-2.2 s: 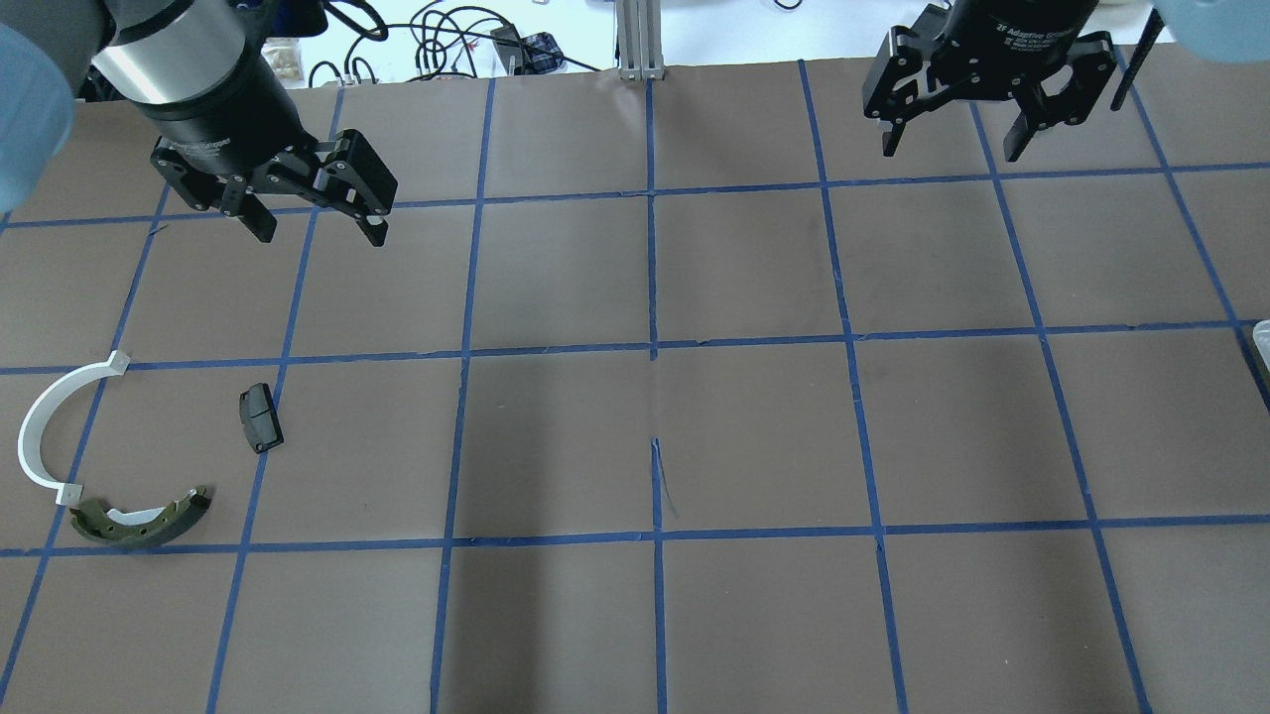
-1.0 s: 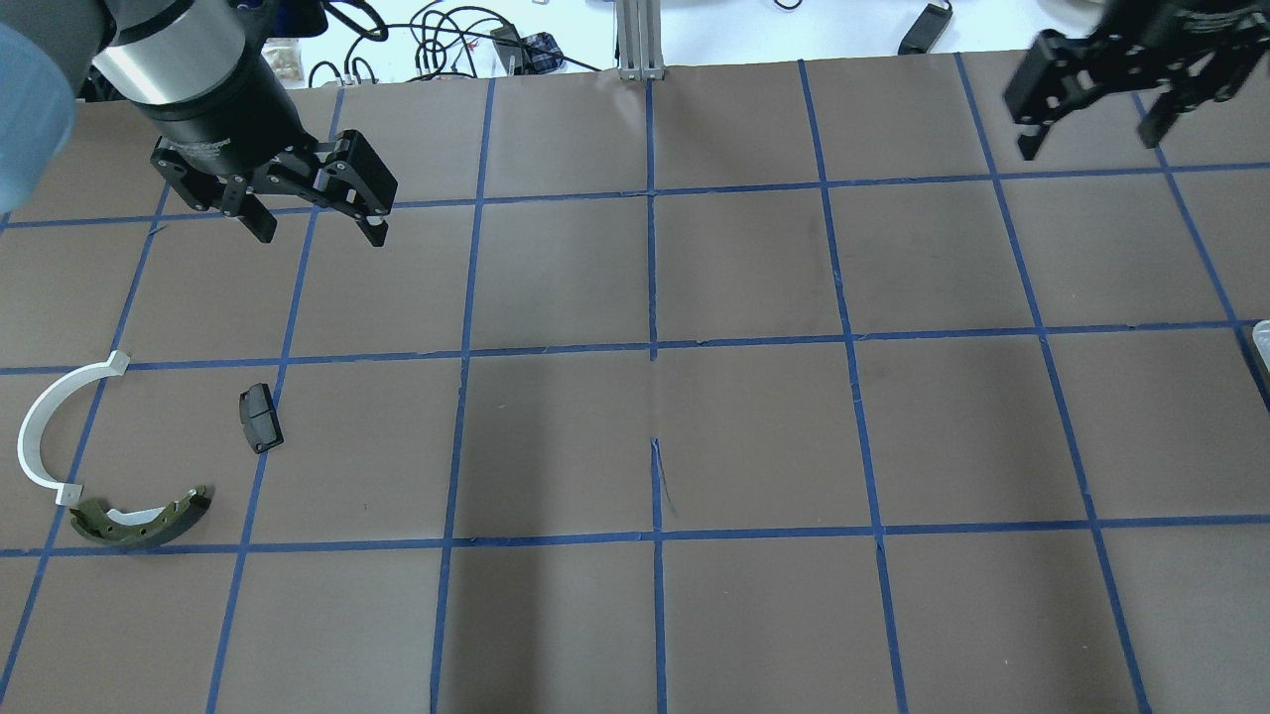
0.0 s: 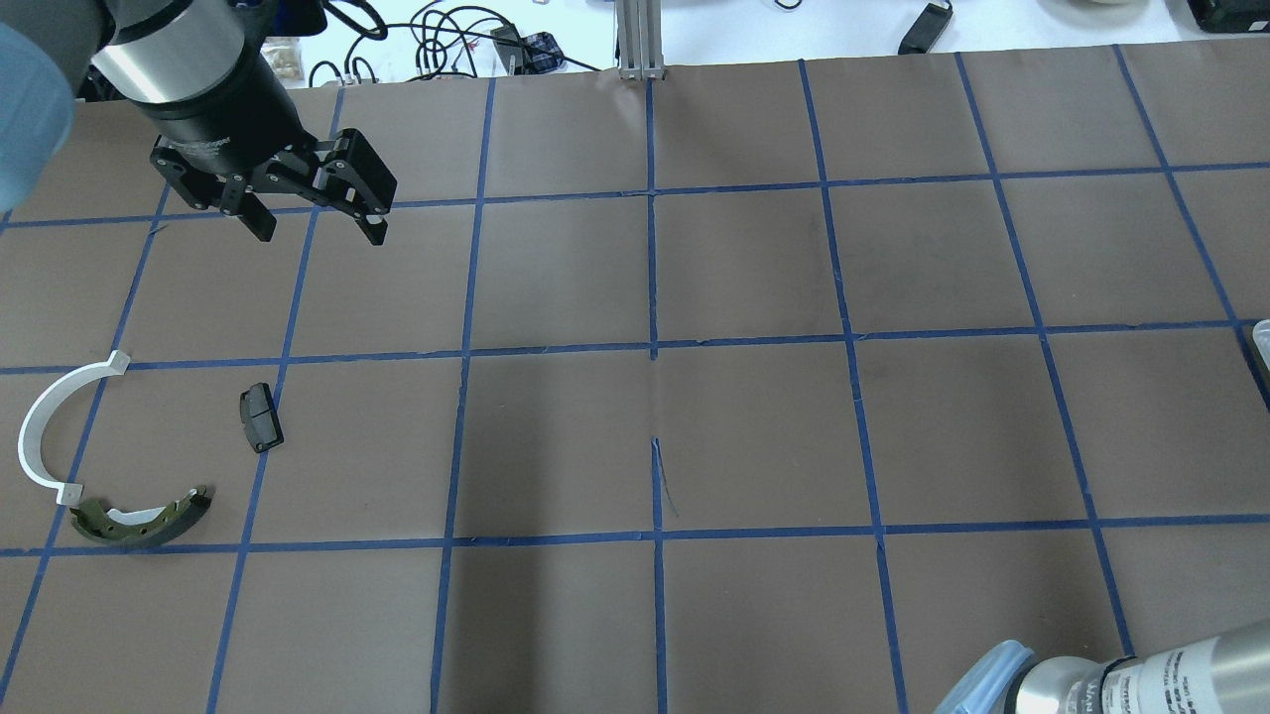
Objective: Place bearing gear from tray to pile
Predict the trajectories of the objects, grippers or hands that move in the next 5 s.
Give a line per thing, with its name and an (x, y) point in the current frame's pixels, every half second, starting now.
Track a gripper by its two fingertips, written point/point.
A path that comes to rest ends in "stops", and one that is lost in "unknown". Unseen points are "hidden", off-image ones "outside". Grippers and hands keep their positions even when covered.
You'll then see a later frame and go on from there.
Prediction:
small black bearing gear: hidden hidden hidden hidden hidden hidden hidden hidden (1088, 290) (841, 266) (693, 277)
robot's right gripper: outside outside outside outside outside outside outside outside (1094, 284)/(1101, 277) (836, 250)/(847, 246) (662, 276)/(672, 276)

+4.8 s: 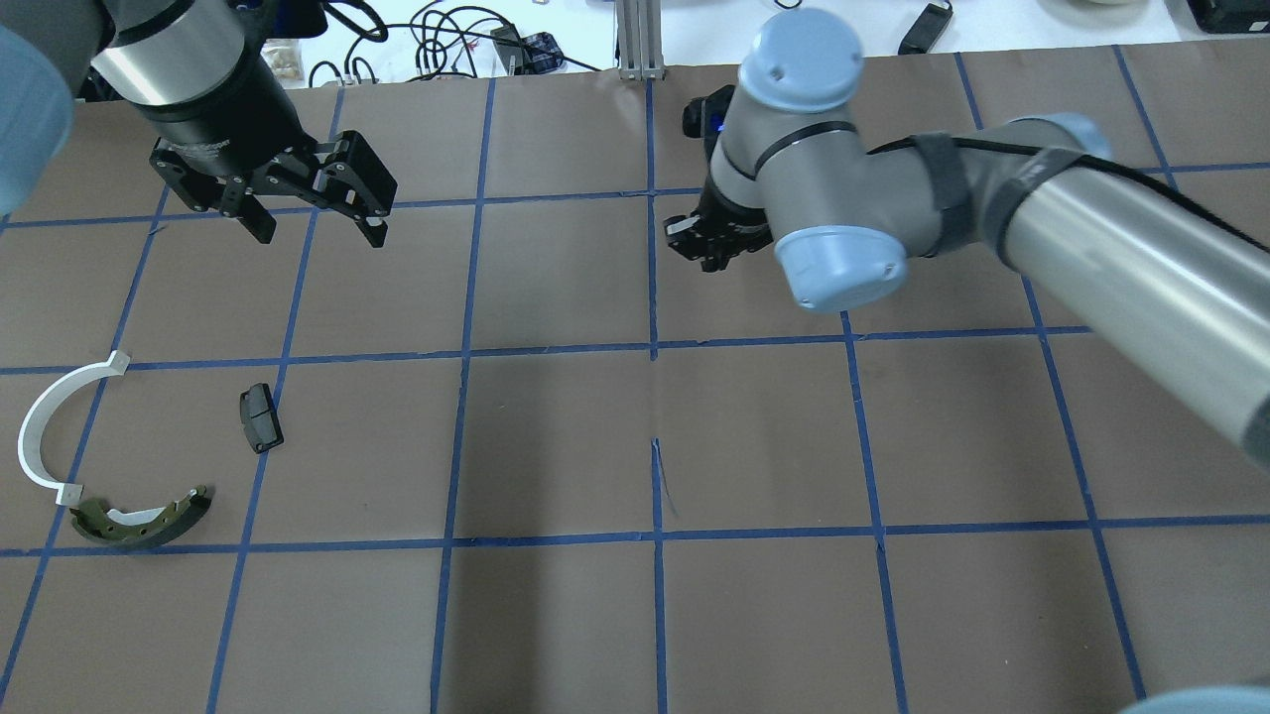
small black bearing gear: (710, 264) (666, 297) (649, 309) (649, 309) (649, 309) (649, 309) (649, 309) (641, 307) (579, 293) (423, 322) (268, 352)
robot's left gripper: (277, 237)/(378, 240) (277, 237)/(378, 239) (302, 236)/(403, 239) (450, 230)/(537, 227) (578, 268)/(653, 267) (616, 294)/(683, 291) (624, 310)/(680, 304) (644, 310)/(655, 308) (577, 290)/(588, 289) (401, 290)/(412, 290) (246, 343)/(256, 343)
robot's right gripper: (711, 262)/(722, 260) (644, 287)/(656, 286) (675, 258)/(742, 245) (995, 200)/(1080, 177) outside outside outside outside outside outside (1069, 303)/(1093, 304)

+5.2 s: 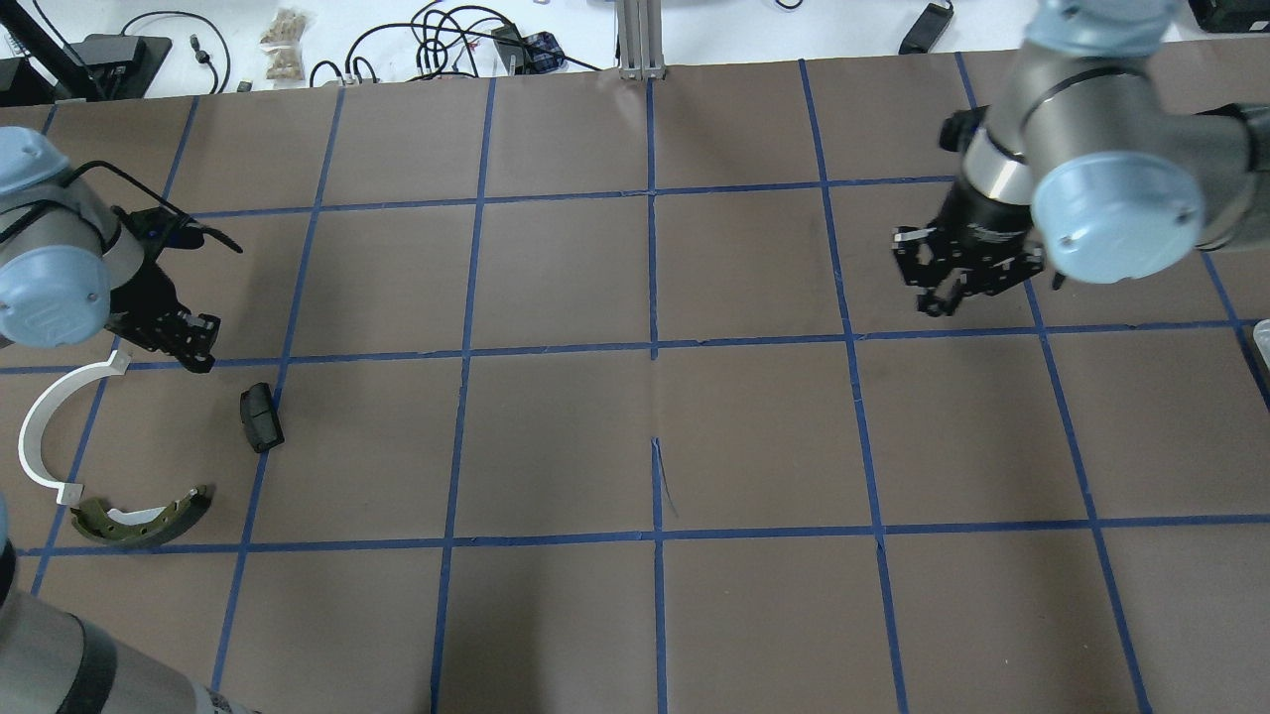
small black bearing gear: (933, 307) (807, 318) (681, 329) (657, 331) (657, 331) (657, 331) (657, 331) (657, 331) (657, 331) (659, 328) (628, 310)
robot's left gripper: (206, 363)/(216, 364) (170, 377)/(194, 380) (150, 336)/(215, 348) (245, 293)/(315, 302) (398, 280)/(471, 283) (534, 282)/(600, 305) (626, 301)/(685, 331) (637, 318)/(691, 349) (644, 322)/(686, 347) (652, 333)/(662, 339) (627, 306)/(636, 311)
robot's right gripper: (937, 304)/(959, 307) (705, 312)/(723, 318) (645, 309)/(672, 319) (679, 247)/(753, 267) (829, 172)/(924, 190) (877, 159)/(987, 173) (893, 164)/(1006, 175) stops

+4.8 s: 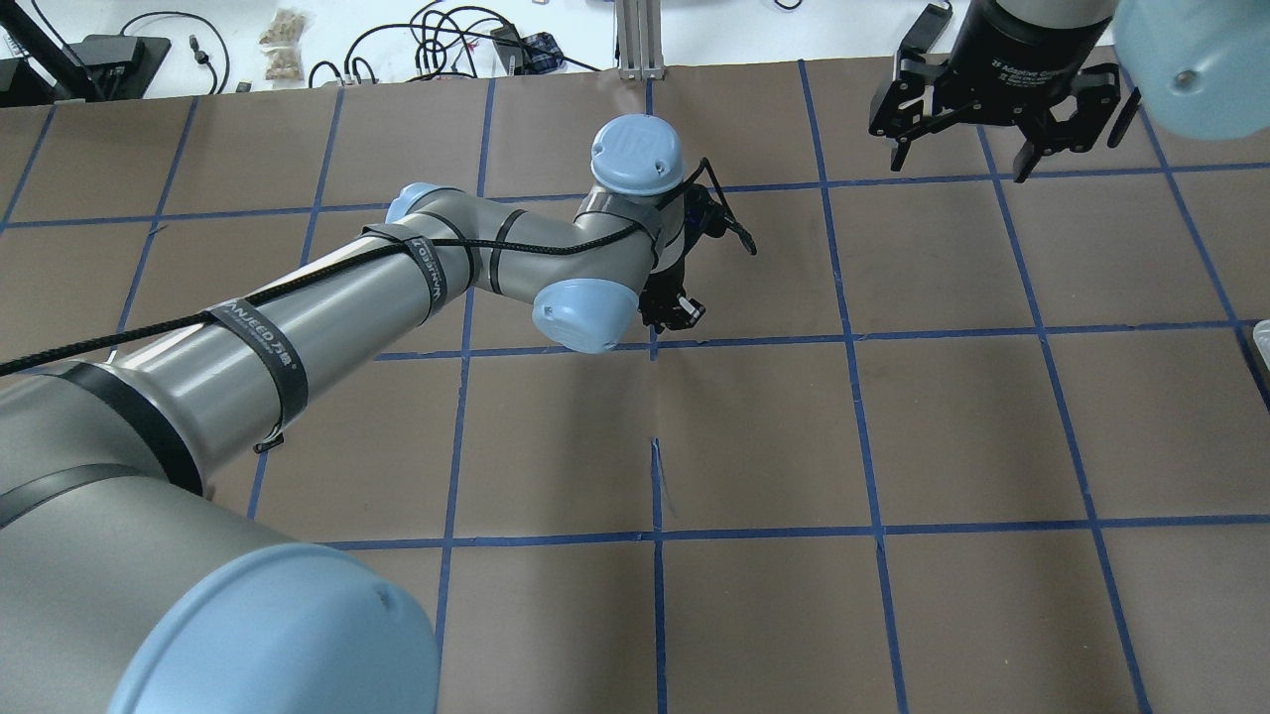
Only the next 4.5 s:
small black bearing gear: (661, 325) (532, 296) (352, 285) (234, 326) (214, 360) (203, 383) stops
robot's left gripper: (651, 320)/(659, 326) (529, 284)/(538, 287) (356, 287)/(367, 288) (238, 329)/(248, 330) (206, 375)/(216, 375) (198, 387)/(207, 388) (180, 383)/(221, 384) (202, 327)/(263, 333) (283, 264)/(361, 265) (269, 229)/(368, 220)

